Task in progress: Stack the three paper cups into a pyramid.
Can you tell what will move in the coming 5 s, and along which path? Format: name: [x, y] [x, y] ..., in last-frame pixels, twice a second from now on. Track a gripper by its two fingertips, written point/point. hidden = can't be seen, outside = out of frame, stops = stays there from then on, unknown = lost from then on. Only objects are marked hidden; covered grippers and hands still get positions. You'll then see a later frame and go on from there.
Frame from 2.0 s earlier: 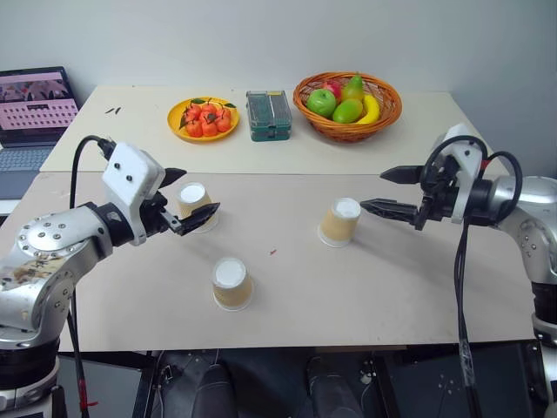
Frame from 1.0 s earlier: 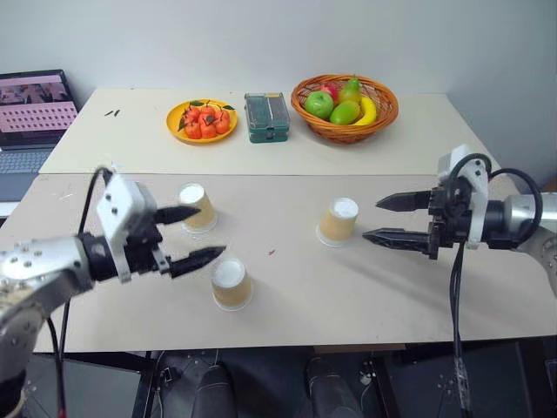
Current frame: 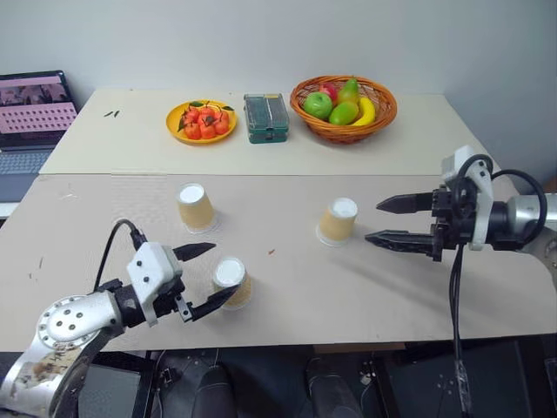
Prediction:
brown paper cup: [231, 283] [229, 285] [239, 262] [267, 237] [299, 237] [296, 251] [296, 251] [296, 251] [299, 252] [302, 252] [304, 253]
brown paper cup: [197, 208] [193, 210] [193, 210] [194, 210] [199, 208] [199, 208] [199, 208] [199, 208] [203, 207] [207, 206] [208, 205]
brown paper cup: [338, 222] [334, 221] [334, 221] [335, 222] [340, 223] [340, 223] [340, 223] [340, 223] [344, 224] [348, 226] [350, 226]
left gripper: [217, 245]/[240, 284] [221, 253]/[245, 289] [228, 238]/[250, 260] [257, 211]/[277, 233] [296, 211]/[311, 237] [288, 214]/[303, 242] [242, 166]/[269, 192] [180, 147]/[218, 168] [184, 163]/[220, 181] [189, 179]/[222, 194] [195, 183]/[222, 193]
right gripper: [376, 207]/[364, 238] [379, 195]/[366, 226] [384, 192]/[369, 224] [370, 193]/[352, 224] [353, 195]/[331, 226] [354, 204]/[332, 235] [351, 206]/[332, 237] [351, 206]/[335, 239] [360, 196]/[345, 230] [370, 186]/[355, 221] [377, 182]/[360, 218]

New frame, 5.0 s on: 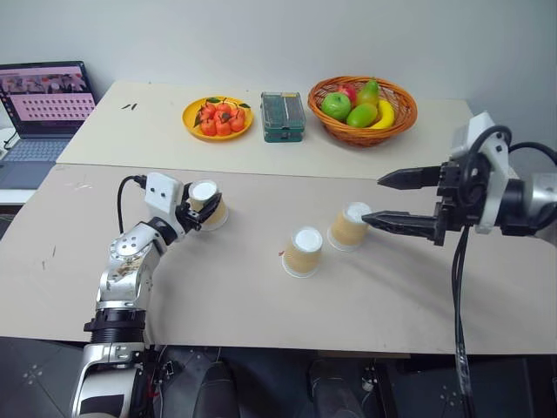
brown paper cup: [208, 205] [225, 212] [248, 247] [256, 250] [263, 252] stops
brown paper cup: [350, 226] [350, 226] [350, 226] [350, 226] [350, 226] [350, 226] [350, 226] [350, 226] [350, 226] [362, 186] [319, 186]
left gripper: [195, 183]/[222, 193] [215, 185]/[239, 206] [245, 219]/[263, 246] [253, 215]/[270, 244] [260, 211]/[277, 243] [258, 185]/[277, 220] [250, 181]/[268, 219] [241, 177]/[259, 218] [239, 180]/[259, 219] [227, 203]/[247, 240] [231, 219]/[248, 258]
right gripper: [377, 182]/[360, 218] [378, 183]/[361, 218] [377, 185]/[358, 221] [380, 186]/[361, 221] [384, 186]/[364, 221] [388, 190]/[368, 222] [383, 200]/[363, 226] [379, 210]/[358, 230] [355, 206]/[333, 226] [362, 165]/[345, 187] [320, 158]/[301, 193]

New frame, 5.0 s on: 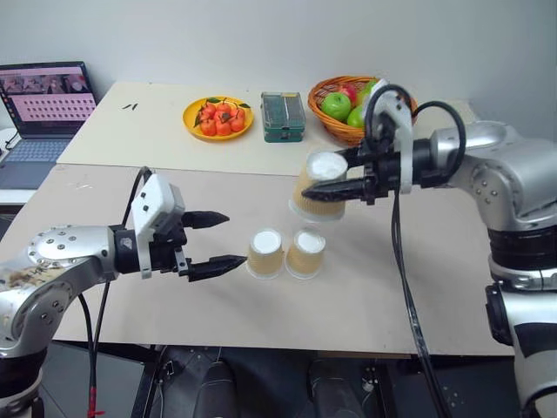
brown paper cup: [319, 186] [311, 213] [301, 216] [289, 212] [288, 218] [289, 222] [290, 224] stops
right gripper: [320, 158]/[301, 193] [309, 187]/[292, 222] [299, 189]/[281, 224] [288, 185]/[270, 221] [286, 188]/[268, 225] [286, 190]/[270, 228] [285, 191]/[272, 231] [285, 194]/[275, 235] [286, 193]/[275, 233] [287, 190]/[277, 225] [308, 132]/[294, 164]

